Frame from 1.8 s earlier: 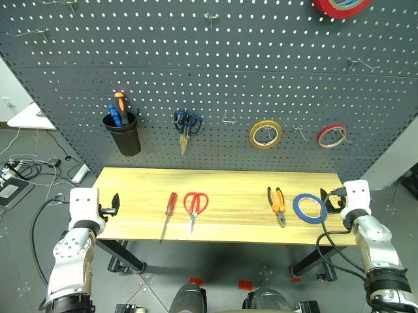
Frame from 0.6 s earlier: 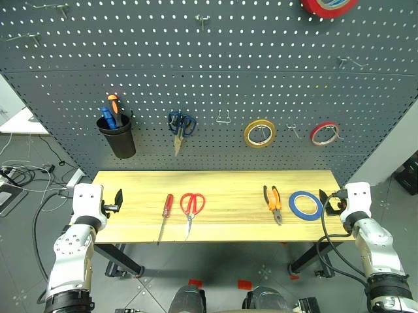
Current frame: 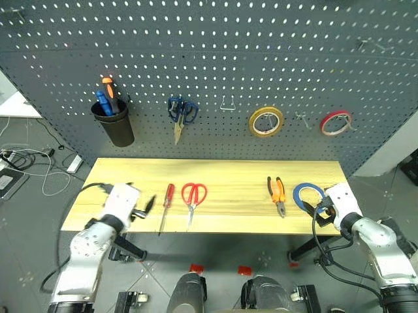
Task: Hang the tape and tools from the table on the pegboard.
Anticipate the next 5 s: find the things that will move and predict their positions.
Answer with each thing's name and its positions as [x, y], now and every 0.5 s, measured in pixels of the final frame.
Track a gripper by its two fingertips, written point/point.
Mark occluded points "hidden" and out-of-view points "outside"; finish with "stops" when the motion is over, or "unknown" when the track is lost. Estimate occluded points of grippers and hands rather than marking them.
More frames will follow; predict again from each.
blue tape roll: [310, 198] [311, 185] [313, 180] [326, 153] [323, 112] [313, 107] [304, 104] [303, 104] [304, 105] [312, 104] [317, 106]
orange and black pliers: [278, 196] [278, 184] [279, 180] [276, 179] [276, 179] [275, 178] [276, 178] [255, 146] [228, 106] [211, 30] [209, 38]
red scissors: [193, 202] [186, 193] [185, 190] stops
red screwdriver: [167, 207] [158, 199] [157, 196] stops
left gripper: [155, 195]/[131, 183] [209, 209]/[198, 185] [234, 221]/[227, 192] [242, 178]/[226, 154] [240, 162]/[221, 140] [214, 200]/[204, 174] [204, 223]/[199, 195] [199, 206]/[189, 182] [195, 180]/[176, 161] [188, 149]/[164, 132] [188, 144]/[165, 129]
right gripper: [302, 202]/[326, 190] [298, 198]/[314, 178] [307, 194]/[313, 182] [309, 170]/[315, 162] [303, 132]/[310, 125] [280, 161]/[301, 154] [269, 179]/[288, 177] [250, 156]/[263, 155] [228, 126]/[235, 123] [208, 53]/[215, 51] [207, 63]/[213, 60]

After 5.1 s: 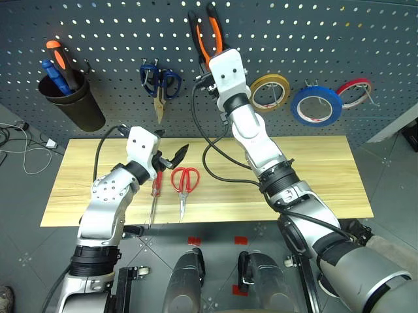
blue tape roll: [317, 106] [317, 106] [309, 106] [314, 108] [318, 109] [314, 109] [313, 110] [315, 110] [315, 109] [309, 109] [306, 108]
orange and black pliers: [209, 44] [230, 59] [234, 63] [238, 65] [237, 66] [236, 66] [235, 66] [237, 66] [237, 66] [234, 66] [228, 66]
red scissors: [184, 190] [185, 189] [185, 189] [187, 189] [184, 182] [165, 162] [146, 111] [154, 96] [160, 91] [163, 95] [155, 100]
left gripper: [189, 144]/[165, 130] [188, 174]/[158, 167] [191, 201]/[166, 197] [189, 202]/[172, 200] [181, 191]/[177, 190] [159, 172]/[155, 172] [140, 126]/[135, 125] [149, 110]/[144, 110] [154, 106]/[149, 105] [158, 110]/[153, 109] [173, 159]/[145, 154]
right gripper: [207, 69]/[214, 67] [219, 116]/[246, 107] [211, 192]/[229, 171] [210, 190]/[228, 170] [213, 189]/[231, 169] [208, 184]/[228, 159] [208, 166]/[231, 141] [206, 158]/[231, 133] [206, 154]/[232, 130] [206, 154]/[232, 129] [203, 162]/[229, 137]

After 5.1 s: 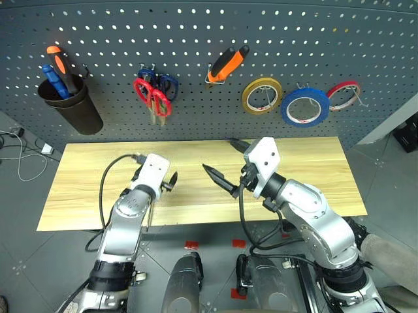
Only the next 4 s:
blue tape roll: [305, 108] [312, 109] [303, 108] [301, 111] [308, 115] [310, 114] [308, 115] [310, 117] [297, 121]
orange and black pliers: [227, 66] [233, 67] [229, 67] [229, 69] [237, 72] [234, 72] [234, 72] [236, 75] [230, 83]
red scissors: [153, 101] [163, 99] [156, 102] [154, 102] [166, 103] [167, 103] [168, 103] [169, 104] [164, 110]
red screwdriver: [152, 198] [155, 196] [147, 195] [126, 169] [83, 74] [38, 19] [56, 33] [97, 82] [101, 89]
left gripper: [176, 171]/[143, 164] [163, 193]/[131, 189] [152, 190]/[140, 188] [131, 167]/[124, 166] [89, 75]/[79, 75] [47, 16]/[33, 16] [65, 35]/[52, 35] [82, 33]/[35, 32] [146, 139]/[106, 140]
right gripper: [202, 164]/[228, 140] [189, 179]/[211, 152] [187, 181]/[207, 152] [187, 181]/[206, 151] [185, 179]/[205, 145] [181, 175]/[201, 140] [174, 172]/[195, 136] [178, 173]/[199, 138] [225, 162]/[250, 148]

